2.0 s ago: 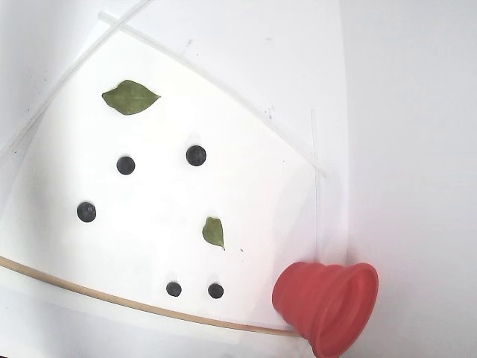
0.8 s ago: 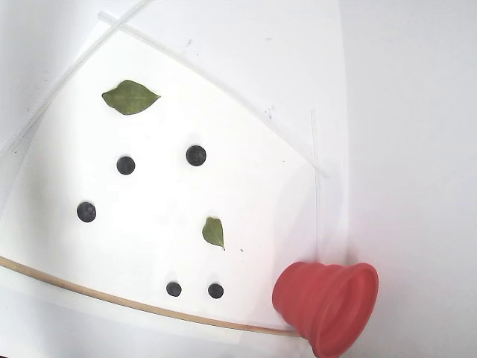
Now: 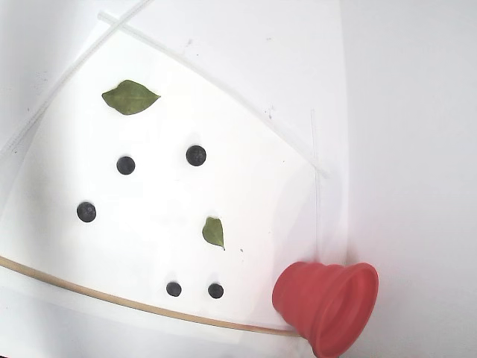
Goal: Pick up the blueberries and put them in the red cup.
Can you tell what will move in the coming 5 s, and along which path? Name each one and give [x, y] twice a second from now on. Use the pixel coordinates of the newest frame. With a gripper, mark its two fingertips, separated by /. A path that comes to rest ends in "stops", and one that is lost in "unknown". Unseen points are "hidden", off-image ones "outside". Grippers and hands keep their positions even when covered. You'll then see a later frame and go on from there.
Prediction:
black gripper with pink tips: outside outside outside outside outside outside outside outside outside [271, 357]/[289, 357] [245, 354]/[265, 357]

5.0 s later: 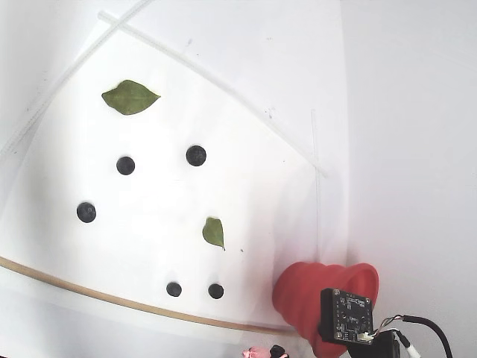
black gripper with pink tips: [245, 354]/[265, 357] [228, 343]/[249, 354] [205, 338]/[228, 349] [185, 330]/[208, 342] [176, 318]/[199, 331] [165, 307]/[190, 319] [159, 297]/[187, 309] [155, 288]/[187, 300] [153, 281]/[189, 292] [153, 278]/[189, 288] [154, 280]/[187, 288]

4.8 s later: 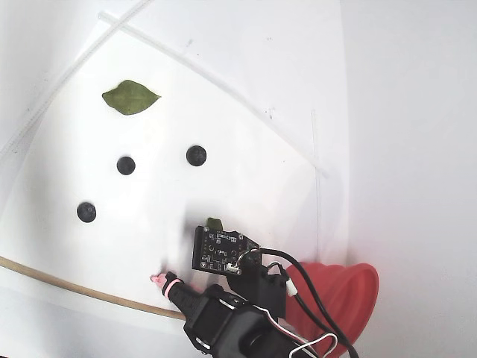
black gripper with pink tips: [154, 279]/[189, 288] [156, 281]/[185, 289] [160, 286]/[184, 294] [163, 290]/[184, 298] [167, 295]/[183, 303] [193, 302]/[208, 310] [228, 302]/[242, 310] [258, 306]/[270, 314] [293, 311]/[302, 319] [325, 317]/[332, 324] [349, 315]/[354, 323]

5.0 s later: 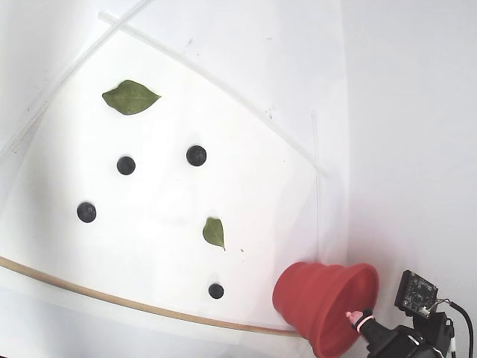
black gripper with pink tips: [349, 315]/[354, 323] [344, 313]/[350, 321] [337, 313]/[347, 324] [334, 315]/[345, 326] [302, 321]/[317, 333] [279, 318]/[298, 335] [257, 316]/[278, 336] [233, 313]/[256, 334] [217, 306]/[241, 324] [210, 296]/[234, 313] [205, 289]/[228, 305]

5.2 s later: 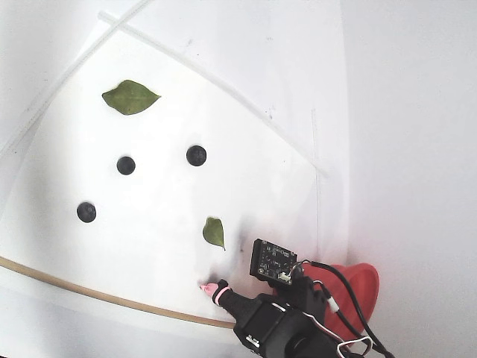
dark blueberry: hidden hidden hidden [210, 294] [213, 298] [225, 301] [257, 296] [288, 292] [314, 300] [339, 310] [360, 318]
black gripper with pink tips: [203, 287]/[227, 303] [198, 280]/[223, 297] [198, 281]/[220, 297] [198, 282]/[218, 298] [201, 287]/[218, 301] [214, 289]/[231, 303] [246, 285]/[262, 299] [279, 280]/[293, 295] [306, 288]/[319, 303] [331, 299]/[343, 313] [353, 308]/[364, 321]

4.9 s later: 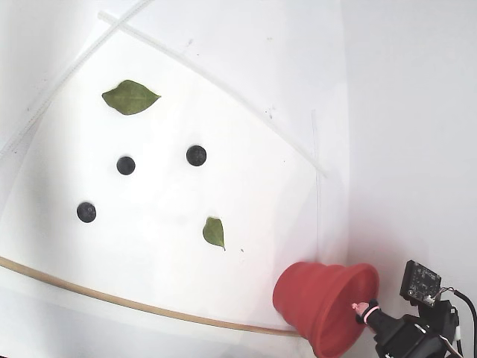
dark blueberry: [362, 317] [353, 322] hidden hidden hidden hidden hidden hidden hidden hidden hidden
black gripper with pink tips: [355, 307]/[366, 320] [347, 312]/[358, 324] [344, 306]/[359, 322] [351, 292]/[367, 312] [335, 289]/[352, 311] [312, 284]/[337, 310] [280, 271]/[310, 290] [248, 257]/[282, 270] [217, 244]/[255, 250] [200, 222]/[243, 229] [199, 192]/[241, 202]

